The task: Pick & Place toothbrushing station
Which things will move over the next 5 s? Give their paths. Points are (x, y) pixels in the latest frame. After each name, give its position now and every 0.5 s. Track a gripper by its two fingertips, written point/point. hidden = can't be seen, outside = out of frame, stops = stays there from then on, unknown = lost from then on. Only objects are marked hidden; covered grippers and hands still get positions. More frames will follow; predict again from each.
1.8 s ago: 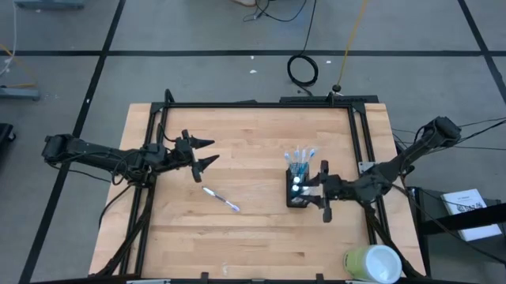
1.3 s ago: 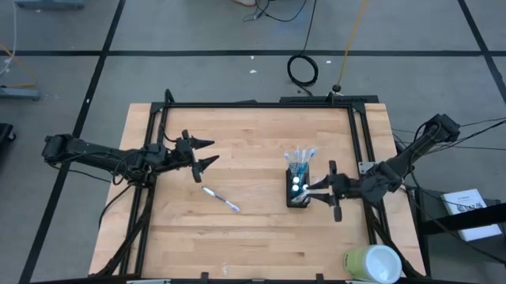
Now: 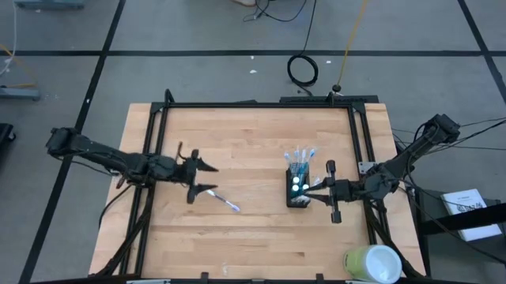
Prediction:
white and purple toothbrush: (221, 199) (221, 199) (222, 197) (230, 193) (245, 191) (261, 189) (274, 188) (276, 191) (278, 193) (282, 193) (295, 190)
robot's left gripper: (219, 169)/(218, 184) (216, 186)/(215, 200) (213, 192)/(213, 202) (218, 195)/(218, 196) (237, 188)/(237, 189) (262, 193)/(261, 194) (274, 188)/(274, 189) (274, 190)/(273, 191) (273, 191)/(273, 195) (262, 183)/(262, 204) (253, 172)/(254, 190)
robot's right gripper: (304, 194)/(304, 191) (301, 197)/(301, 193) (301, 197)/(301, 193) (301, 197)/(301, 193) (300, 196)/(300, 192) (283, 198)/(283, 190) (278, 199)/(278, 186) (280, 199)/(280, 193) (280, 195)/(280, 195) (286, 191)/(286, 190) (292, 184)/(292, 183)

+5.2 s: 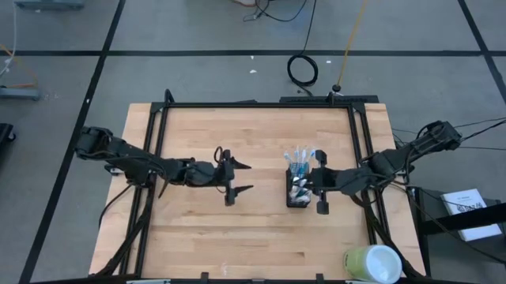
robot's left gripper: (251, 168)/(253, 186) (251, 168)/(253, 186) (251, 168)/(253, 186) (251, 168)/(253, 186) (250, 169)/(252, 186) (237, 166)/(237, 185) (200, 163)/(197, 182) (198, 163)/(196, 181) (196, 157)/(196, 173) stops
robot's right gripper: (294, 183)/(294, 183) (292, 187)/(292, 186) (286, 192)/(286, 191) (286, 194)/(286, 190) (293, 193)/(293, 182) (301, 189)/(301, 178) (316, 172)/(318, 163) (315, 184)/(314, 175) (313, 183)/(312, 174) (311, 174)/(310, 165) (318, 165)/(319, 156)

